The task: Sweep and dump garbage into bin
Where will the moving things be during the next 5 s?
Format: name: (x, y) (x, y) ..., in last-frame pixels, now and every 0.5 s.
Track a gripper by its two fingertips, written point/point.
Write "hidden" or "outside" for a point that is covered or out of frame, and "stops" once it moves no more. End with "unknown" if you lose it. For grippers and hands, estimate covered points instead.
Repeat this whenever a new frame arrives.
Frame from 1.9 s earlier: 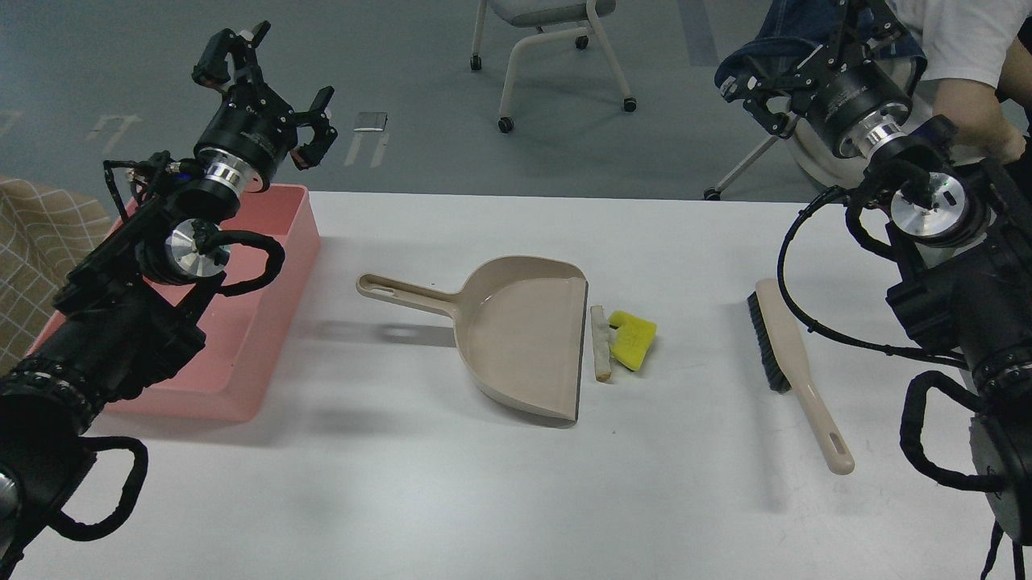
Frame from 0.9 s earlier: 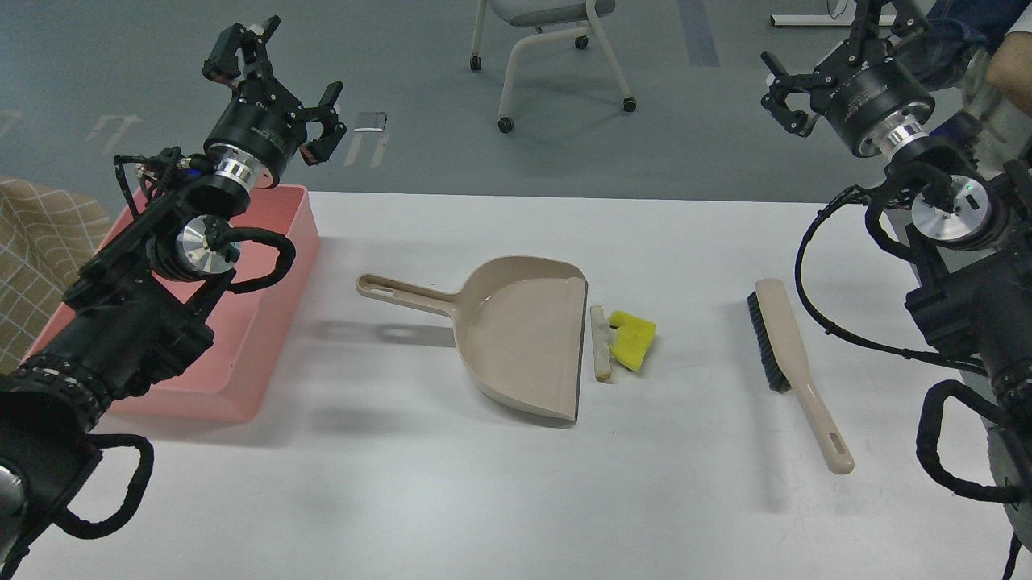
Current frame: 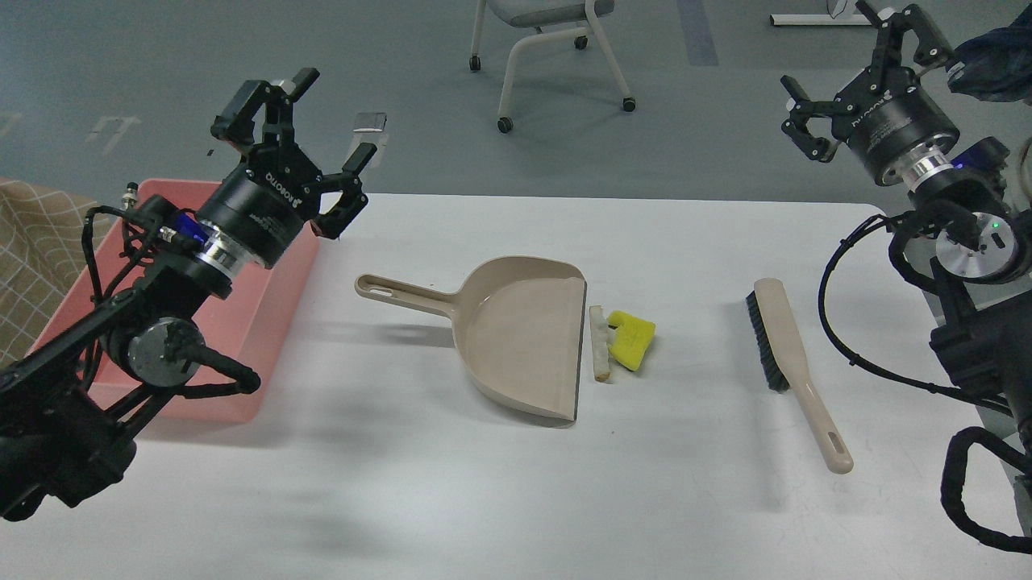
beige dustpan: (505, 330) (505, 330) (505, 330) (505, 330) (506, 329) (506, 329) (510, 310) (514, 286) (517, 294) (515, 313) (516, 322)
robot's left gripper: (312, 75)/(366, 142) (388, 241)/(408, 288) (404, 288)/(406, 333) (409, 268)/(410, 298) (412, 275)/(412, 295) (413, 266)/(412, 295) (411, 269)/(411, 272) (412, 247)/(412, 247) (417, 248)/(417, 249) (421, 260)/(421, 260) (422, 270)/(422, 271)
robot's right gripper: (862, 3)/(790, 72) (894, 22)/(820, 91) (911, 19)/(836, 89) (912, 19)/(837, 89) (915, 20)/(840, 90) (913, 25)/(838, 94) (912, 28)/(838, 97) (907, 39)/(852, 115) (955, 112)/(990, 155) (871, 308)/(930, 326) (813, 363)/(858, 373)

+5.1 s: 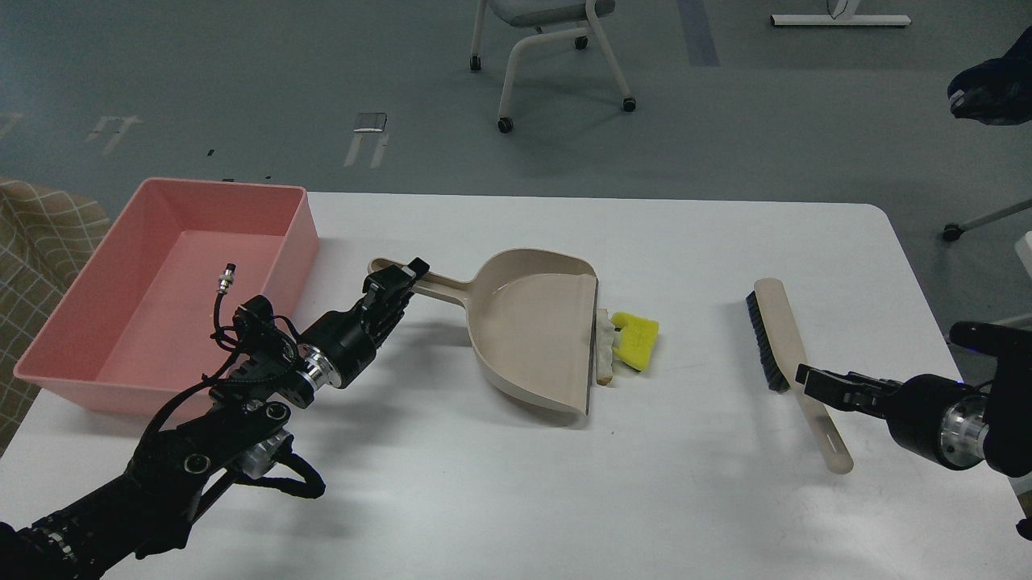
beige dustpan: (516, 322) (513, 324) (514, 322) (517, 326) (515, 327) (508, 308) (491, 284) (446, 210) (413, 184) (342, 157) (253, 181)
beige hand brush: (793, 364) (793, 364) (779, 363) (672, 357) (563, 337) (676, 308) (792, 330) (834, 366) stops
yellow sponge piece: (637, 340) (637, 340) (637, 340) (591, 340) (512, 341) (543, 302) (515, 295) (469, 223) (438, 197) (370, 170) (285, 194)
bread slice piece: (606, 346) (606, 346) (606, 346) (566, 342) (500, 349) (495, 329) (478, 308) (441, 245) (411, 222) (345, 197) (257, 220)
robot's left gripper: (422, 271)/(421, 271) (418, 272)/(418, 273) (419, 271)/(419, 271) (426, 277)/(426, 278) (420, 274)/(420, 275) (410, 262)/(409, 265) (387, 245)/(387, 248) (330, 183)/(330, 187) (296, 154)/(297, 158) (210, 142)/(212, 146) (103, 174)/(106, 178)
robot's right gripper: (801, 373)/(836, 379) (776, 398)/(808, 401) (787, 389)/(787, 389) (695, 373)/(695, 373) (574, 367)/(574, 367) (686, 334)/(686, 334) (800, 353)/(800, 353) (833, 390)/(851, 392) (828, 361)/(891, 376) (832, 166)/(873, 205) (748, 75)/(738, 144)

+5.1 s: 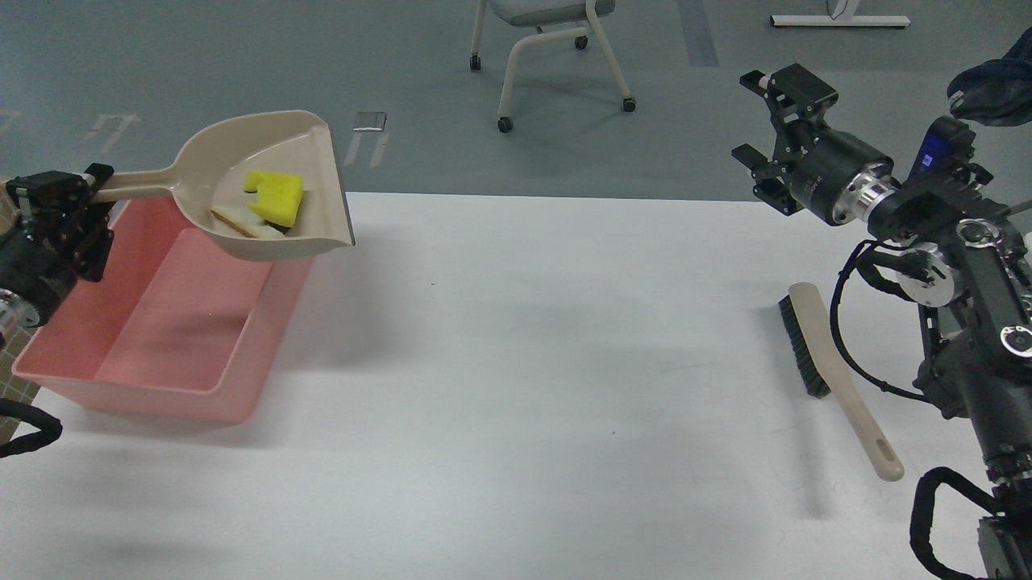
beige dustpan: (243, 184) (115, 212) (89, 244) (157, 126) (357, 130) (528, 239) (556, 305) stops
yellow sponge piece: (276, 197) (166, 228) (198, 286) (242, 300) (247, 301) (247, 301) (247, 301) hidden (247, 301) stops
bread slice piece: (247, 222) (122, 248) (140, 286) (212, 303) (227, 308) stops
robot's left gripper: (92, 178)/(94, 182) outside outside outside (212, 72)/(215, 80) (411, 216)/(413, 224) (453, 258)/(459, 298) (367, 188)/(373, 231) (287, 71)/(309, 129) (131, 34)/(205, 91) unknown
robot's right gripper: (741, 73)/(728, 142) (737, 83)/(720, 151) (758, 90)/(730, 157) (774, 88)/(742, 155) (842, 40)/(780, 107) (853, 30)/(785, 96) (855, 25)/(787, 92) (854, 27)/(786, 93) (857, 21)/(788, 89) (877, 20)/(807, 88) unknown

